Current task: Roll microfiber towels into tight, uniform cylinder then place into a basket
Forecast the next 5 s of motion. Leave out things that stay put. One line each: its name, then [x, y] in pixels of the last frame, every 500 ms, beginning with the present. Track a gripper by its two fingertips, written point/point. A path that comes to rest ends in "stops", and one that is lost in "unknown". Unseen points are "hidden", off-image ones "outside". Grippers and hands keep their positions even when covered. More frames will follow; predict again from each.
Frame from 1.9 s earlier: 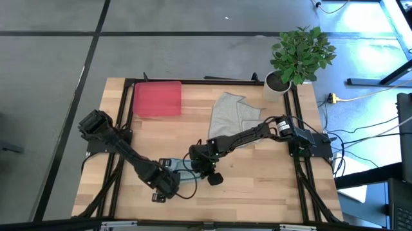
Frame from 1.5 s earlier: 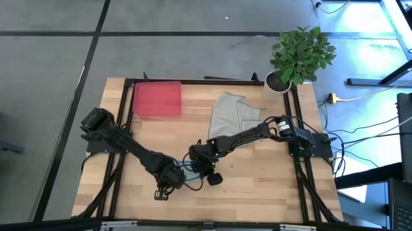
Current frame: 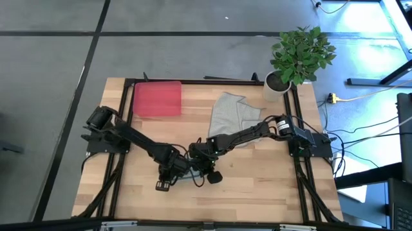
light blue microfiber towel: [187, 170] [186, 169] [185, 167] [184, 167] [184, 170] [184, 175] [186, 178] [194, 179] [195, 179] [200, 183] [211, 195]
robot's left gripper: [167, 180]/[167, 180] [167, 178]/[167, 178] [166, 173]/[166, 173] [166, 177]/[166, 177] [163, 180]/[163, 180] [163, 189]/[163, 189] [165, 192]/[165, 192] [170, 193]/[170, 193] [179, 182]/[179, 182] [173, 194]/[173, 194] [171, 197]/[171, 197]
robot's right gripper: [203, 177]/[202, 177] [203, 177]/[202, 177] [202, 177]/[202, 177] [202, 177]/[201, 177] [201, 177]/[201, 177] [203, 182]/[203, 182] [206, 183]/[206, 183] [210, 186]/[210, 186] [216, 186]/[216, 186] [216, 189]/[216, 189] [224, 192]/[224, 192]

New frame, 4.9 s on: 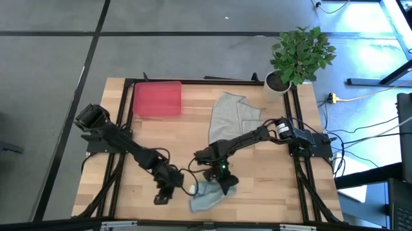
light blue microfiber towel: [212, 195] [208, 196] [188, 181] [181, 172] [180, 170] [180, 170] [182, 170] [182, 170] [181, 169] stops
robot's left gripper: [170, 199]/[170, 199] [172, 194]/[172, 194] [165, 190]/[165, 190] [162, 191]/[162, 191] [162, 190]/[162, 190] [162, 188]/[162, 188] [164, 180]/[164, 180] stops
robot's right gripper: [225, 194]/[225, 194] [220, 189]/[220, 188] [204, 178]/[204, 178] [194, 169]/[194, 167] [194, 169]/[191, 163] [197, 172]/[193, 166] [203, 178]/[199, 172] [205, 183]/[201, 177] [203, 179]/[200, 174] [201, 174]/[200, 173] [200, 176]/[198, 173]

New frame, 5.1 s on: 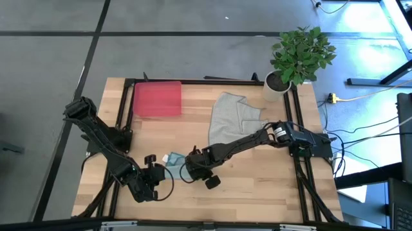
robot's right gripper: [200, 176]/[197, 172] [193, 168]/[191, 163] [195, 166]/[192, 161] [194, 164]/[194, 163] [193, 169]/[193, 169] [194, 182]/[194, 182] [194, 180]/[194, 180] [200, 182]/[200, 181] [204, 177]/[204, 176] [201, 174]/[201, 174] [200, 168]/[200, 167]

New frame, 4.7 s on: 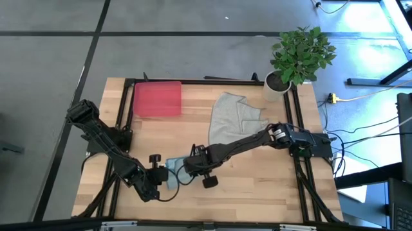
light blue microfiber towel: [180, 171] [180, 170] [180, 169] [180, 169] [182, 167] [182, 167] [183, 166] [184, 166] [185, 165] stops
robot's left gripper: [168, 177]/[168, 177] [168, 177]/[168, 177] [168, 177]/[168, 177] [168, 178]/[168, 178] [174, 183]/[174, 183] [173, 183]/[173, 183] [172, 182]/[172, 182] [173, 180]/[173, 180] [175, 177]/[175, 177] [179, 173]/[179, 173] [179, 173]/[179, 173]
robot's right gripper: [200, 170]/[200, 169] [200, 168]/[199, 167] [198, 165]/[197, 161] [196, 159]/[195, 154] [202, 164]/[200, 159] [205, 172]/[203, 167] [207, 170]/[204, 166] [200, 165]/[198, 161] [206, 171]/[204, 167] [208, 172]/[206, 168] [207, 169]/[205, 164]

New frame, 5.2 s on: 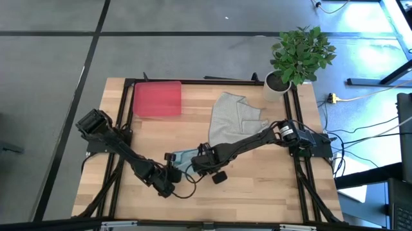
light blue microfiber towel: [187, 162] [188, 162] [188, 162] [188, 161] [187, 160] [185, 159] [183, 157] [185, 159] [189, 168] [187, 171] [183, 169]
robot's left gripper: [179, 173]/[179, 173] [179, 171]/[179, 171] [178, 171]/[178, 171] [178, 171]/[178, 171] [178, 172]/[178, 172] [178, 171]/[178, 171] [178, 171]/[178, 171] [178, 172]/[178, 172] [175, 180]/[175, 180] [172, 187]/[172, 187] [173, 186]/[173, 186]
robot's right gripper: [209, 168]/[207, 164] [210, 168]/[208, 164] [212, 170]/[209, 166] [210, 167]/[209, 165] [208, 165]/[208, 165] [202, 154]/[202, 154] [193, 147]/[193, 147] [199, 149]/[199, 149] [207, 169]/[207, 169] [204, 177]/[204, 177] [195, 162]/[195, 162]

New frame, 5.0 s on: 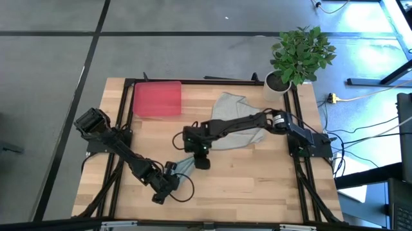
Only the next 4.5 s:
robot's right gripper: [195, 162]/[195, 162] [192, 157]/[192, 156] [204, 173]/[204, 173] [193, 164]/[193, 164] [190, 157]/[190, 157] [186, 148]/[186, 148] [196, 162]/[196, 162] [183, 159]/[183, 159] [179, 152]/[179, 152] [190, 164]/[190, 164]

